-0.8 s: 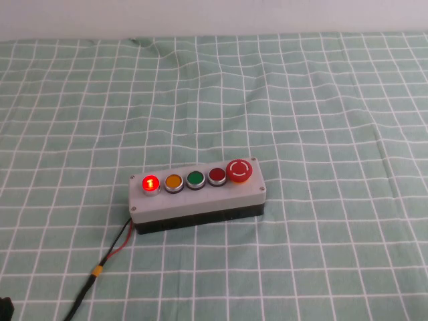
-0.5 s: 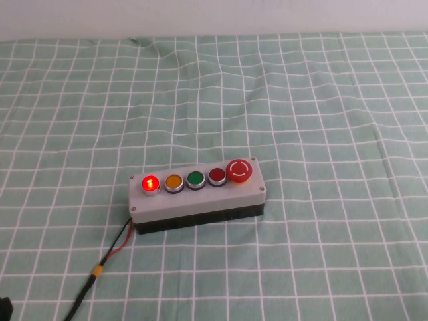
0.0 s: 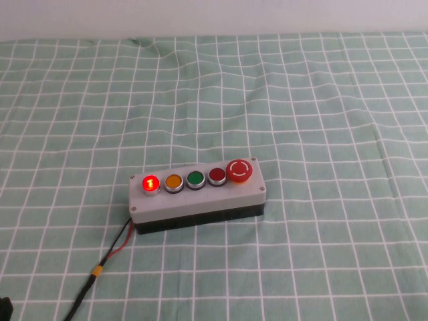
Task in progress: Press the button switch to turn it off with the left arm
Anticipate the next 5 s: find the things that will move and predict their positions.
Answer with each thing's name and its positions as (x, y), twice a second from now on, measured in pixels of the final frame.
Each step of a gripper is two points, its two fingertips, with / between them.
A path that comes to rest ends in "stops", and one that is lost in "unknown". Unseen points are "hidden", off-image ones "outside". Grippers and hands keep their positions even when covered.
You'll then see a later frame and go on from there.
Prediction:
robot's left gripper: (3, 307)/(3, 307) (0, 306)/(0, 306) outside outside outside outside outside (73, 126)/(73, 126) (132, 161)/(132, 161) (147, 174)/(147, 174) (150, 184)/(150, 184)

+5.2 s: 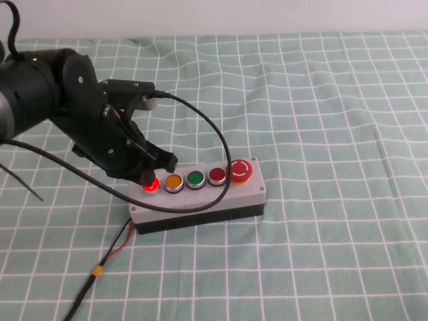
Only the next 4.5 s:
robot's left gripper: (149, 182)/(149, 182) (108, 105)/(108, 105) outside outside outside outside outside (17, 299)/(17, 299) (20, 309)/(20, 309) (20, 309)/(20, 309)

